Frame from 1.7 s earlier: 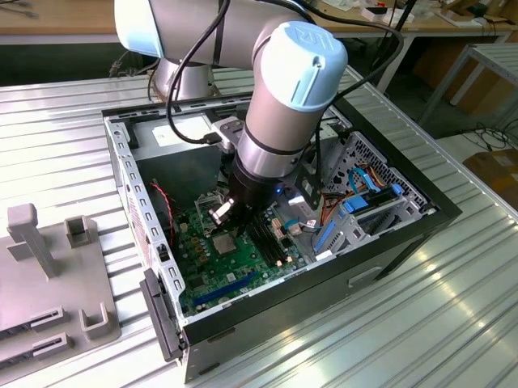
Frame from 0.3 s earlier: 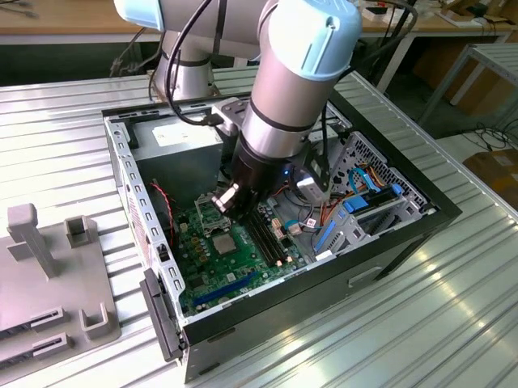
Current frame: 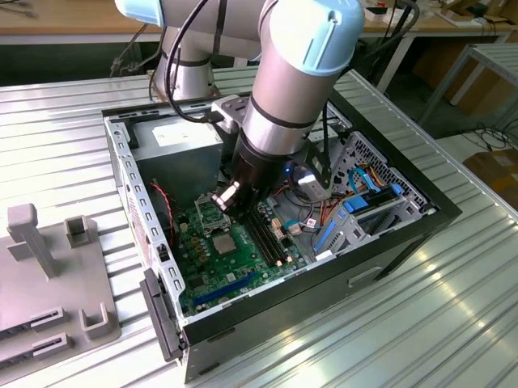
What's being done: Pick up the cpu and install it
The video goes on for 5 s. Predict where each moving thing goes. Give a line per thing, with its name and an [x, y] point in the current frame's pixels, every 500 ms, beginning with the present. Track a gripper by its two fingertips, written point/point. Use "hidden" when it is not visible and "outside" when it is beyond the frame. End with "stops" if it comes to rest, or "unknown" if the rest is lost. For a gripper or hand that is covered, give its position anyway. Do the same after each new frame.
gripper: [240, 219]/[240, 219] [240, 217]/[240, 218] [242, 216]/[242, 216] [243, 215]/[242, 215] [242, 214]/[242, 214] [242, 214]/[242, 214] [243, 214]/[242, 214] [243, 214]/[242, 214] [243, 214]/[242, 214] [246, 211]/[246, 211] [245, 206]/[245, 206]

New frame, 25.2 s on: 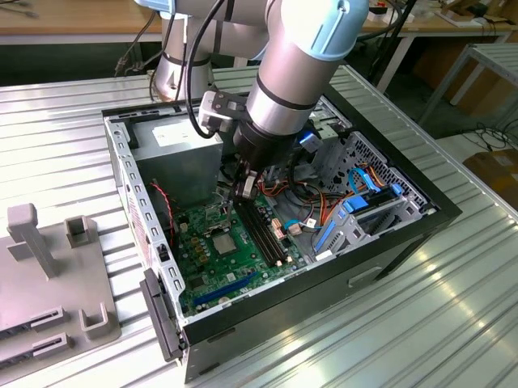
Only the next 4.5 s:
metal CPU socket retention bracket: [217, 216] [217, 216] [218, 217] [218, 217] [218, 217] [218, 218] [219, 223] [223, 240] stops

